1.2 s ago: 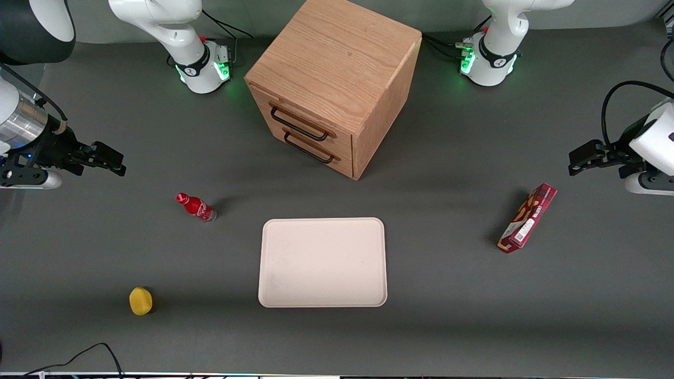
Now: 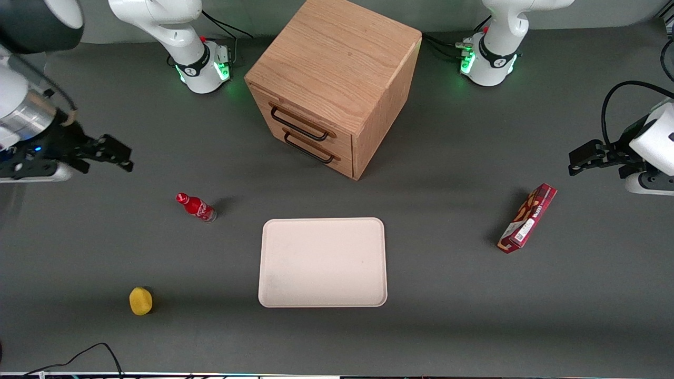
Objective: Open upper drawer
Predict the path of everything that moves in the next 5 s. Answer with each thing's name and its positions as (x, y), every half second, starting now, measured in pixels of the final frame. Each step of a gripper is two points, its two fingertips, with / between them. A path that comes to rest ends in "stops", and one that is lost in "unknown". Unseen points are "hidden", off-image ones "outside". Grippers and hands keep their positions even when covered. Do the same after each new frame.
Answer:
upper wooden drawer with black handle: (324, 86) (324, 86) (324, 86) (324, 86) (324, 86) (324, 86) (321, 91) (311, 106) (298, 127) (286, 145) (279, 156)
gripper: (92, 170)/(132, 168) (182, 133)/(221, 117) (237, 138)/(263, 108) (269, 153)/(289, 125) (286, 151)/(305, 125) (291, 153)/(310, 128) (287, 158)/(306, 133) (268, 177)/(290, 153) (256, 198)/(278, 174) (235, 219)/(256, 193) (221, 231)/(241, 205)

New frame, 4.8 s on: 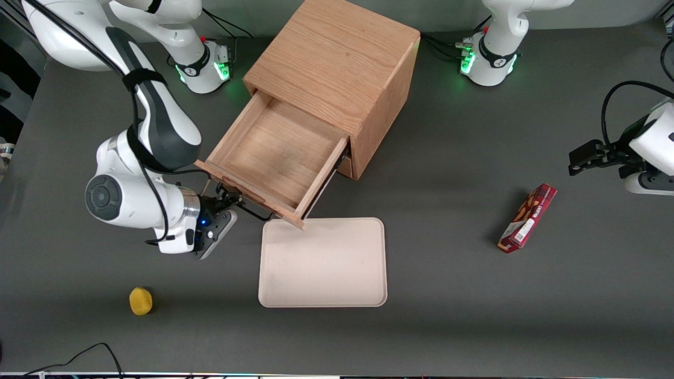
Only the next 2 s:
gripper: (222, 230)/(243, 204) (210, 230)/(232, 203) (165, 196)/(202, 177) (79, 173)/(118, 171) (93, 163)/(130, 165)

